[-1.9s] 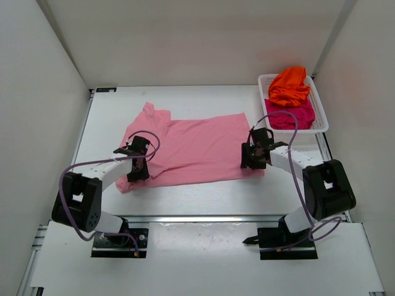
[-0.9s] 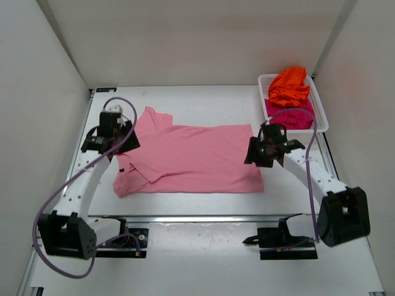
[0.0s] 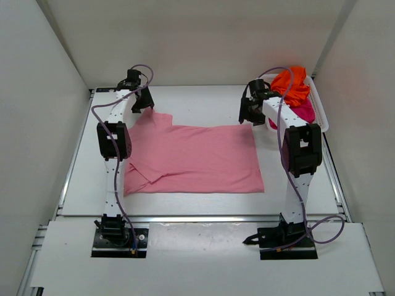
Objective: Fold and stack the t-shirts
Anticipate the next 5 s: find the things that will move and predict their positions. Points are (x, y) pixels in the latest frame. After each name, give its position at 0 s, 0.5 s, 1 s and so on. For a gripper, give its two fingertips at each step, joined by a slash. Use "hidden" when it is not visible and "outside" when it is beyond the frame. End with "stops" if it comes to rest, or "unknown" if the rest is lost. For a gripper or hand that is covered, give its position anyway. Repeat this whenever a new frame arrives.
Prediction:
light pink t-shirt: (186, 157) (186, 157) (186, 157) (186, 157) (187, 159) (188, 165) (188, 168) stops
robot's left gripper: (140, 112)/(151, 107) (147, 115)/(148, 115) (149, 115)/(149, 115) (151, 115)/(151, 115) (145, 118)/(145, 118) (140, 137)/(140, 137) (134, 146)/(134, 146) (132, 153)/(132, 153) (129, 160)/(129, 160) (122, 161)/(137, 159) (143, 170)/(151, 168)
robot's right gripper: (242, 123)/(252, 124) (242, 123)/(252, 124) (239, 125)/(248, 127) (245, 126)/(245, 126) (247, 126)/(247, 126) (250, 142)/(250, 142) (253, 151)/(253, 151) (252, 157)/(252, 157) (252, 161)/(252, 161) (247, 161)/(255, 162) (244, 157)/(245, 157)

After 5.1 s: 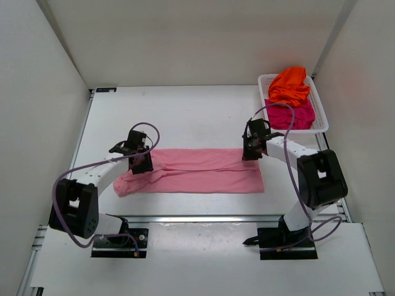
light pink t-shirt: (189, 171) (193, 166) (201, 158) (190, 156) (190, 155) (191, 154) (191, 154) (191, 154) (191, 154) (191, 150) (191, 140)
robot's left gripper: (143, 171)/(152, 170) (152, 160)/(157, 158) (179, 125)/(185, 125) (183, 120)/(192, 118) (184, 100)/(194, 97) (171, 147)/(183, 145) (157, 206)/(170, 204) (166, 208)/(172, 207) (172, 206)/(172, 206) (171, 190)/(171, 190) (168, 159)/(168, 159)
robot's right gripper: (244, 158)/(244, 158) (240, 161)/(243, 161) (223, 179)/(226, 180) (196, 197)/(199, 197) (200, 188)/(204, 187) (216, 174)/(222, 173) (222, 205)/(229, 204) (211, 207)/(215, 206) (213, 208)/(213, 208) (211, 195)/(211, 195) (211, 160)/(211, 160)

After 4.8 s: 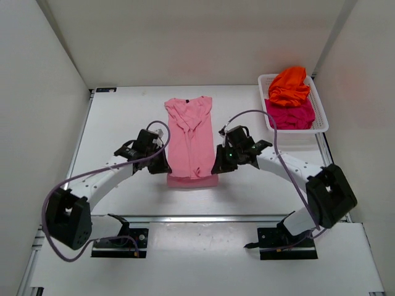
light pink t-shirt: (191, 142) (191, 138) (191, 136) (191, 136) (191, 136) (191, 136) (190, 135) (191, 143) (192, 155) (192, 154) (192, 145)
robot's left gripper: (170, 170)/(170, 170) (169, 149)/(169, 149) (167, 141)/(172, 138) (159, 149)/(167, 142) (158, 174)/(170, 169) (166, 172)/(173, 169) (170, 165)/(170, 165) (168, 164)/(168, 164) (167, 191)/(167, 191) (164, 165)/(164, 165) (170, 135)/(170, 135)
robot's right gripper: (213, 172)/(213, 172) (211, 151)/(211, 151) (208, 143)/(210, 143) (217, 145)/(224, 146) (216, 174)/(224, 175) (213, 171)/(217, 172) (214, 166)/(214, 166) (215, 172)/(215, 172) (217, 193)/(217, 193) (215, 167)/(215, 167) (219, 141)/(219, 141)

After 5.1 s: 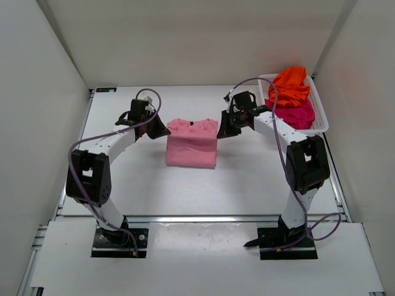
light pink t-shirt: (192, 143) (192, 134) (193, 132) (193, 132) (192, 132) (171, 131) (145, 123) (123, 114) (117, 110) stops
robot's left gripper: (169, 132)/(169, 132) (169, 114)/(176, 108) (159, 119)/(168, 112) (167, 126)/(178, 121) (170, 128)/(180, 128) (155, 128)/(158, 128) (126, 119)/(129, 119) (104, 109)/(106, 109) (100, 101)/(102, 101) (90, 101)/(107, 98) (88, 100)/(107, 94)
robot's right gripper: (218, 137)/(218, 137) (213, 115)/(217, 115) (217, 121)/(224, 121) (217, 128)/(225, 128) (220, 122)/(228, 123) (224, 122)/(232, 123) (225, 125)/(233, 125) (222, 128)/(230, 129) (216, 128)/(224, 128) (215, 133)/(222, 133) (231, 130)/(240, 131)

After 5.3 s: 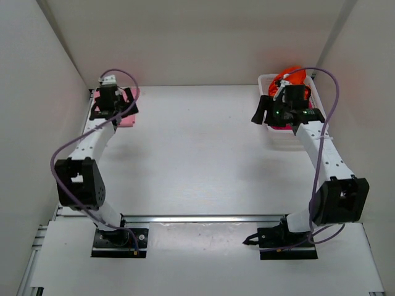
orange t-shirt: (289, 88) (289, 88) (289, 88) (290, 86) (282, 81) (243, 102) (214, 154) (214, 154) (214, 154) (202, 141) (187, 125)
robot's left gripper: (113, 113)/(133, 107) (135, 140)/(153, 136) (139, 141)/(148, 140) (142, 143)/(151, 142) (144, 143)/(154, 141) (126, 141)/(142, 137) (148, 151)/(165, 150) (173, 140)/(191, 139) (196, 122)/(212, 120) (212, 135)/(212, 135) (153, 95)/(153, 94)
robot's right gripper: (253, 120)/(265, 121) (275, 100)/(291, 104) (284, 88)/(298, 93) (285, 101)/(285, 101) (298, 52)/(299, 52) (234, 103)/(235, 103) (217, 133)/(227, 131) (230, 161)/(239, 161) (221, 177)/(230, 176) (220, 177)/(220, 177) (252, 136)/(252, 136)

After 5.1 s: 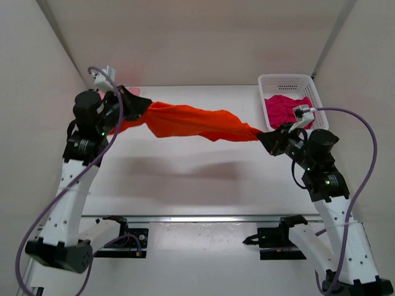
orange t-shirt: (184, 121) (197, 167) (204, 180) (205, 180) (206, 179) (202, 146) (187, 132) (175, 148) (184, 144) stops
robot's left gripper: (148, 100)/(149, 99) (144, 130)/(154, 128) (142, 160)/(156, 158) (149, 154)/(163, 152) (166, 153)/(168, 152) (151, 112)/(151, 112) (110, 93)/(110, 93) (149, 81)/(149, 81) (163, 97)/(176, 94) (133, 127)/(148, 123) (128, 163)/(145, 160)
robot's right gripper: (259, 134)/(259, 134) (260, 144)/(260, 144) (261, 159)/(261, 159) (257, 159)/(257, 159) (256, 160)/(256, 160) (267, 148)/(267, 148) (275, 138)/(275, 138) (244, 141)/(244, 141) (242, 121)/(249, 122) (244, 150)/(252, 150) (252, 161)/(260, 162)

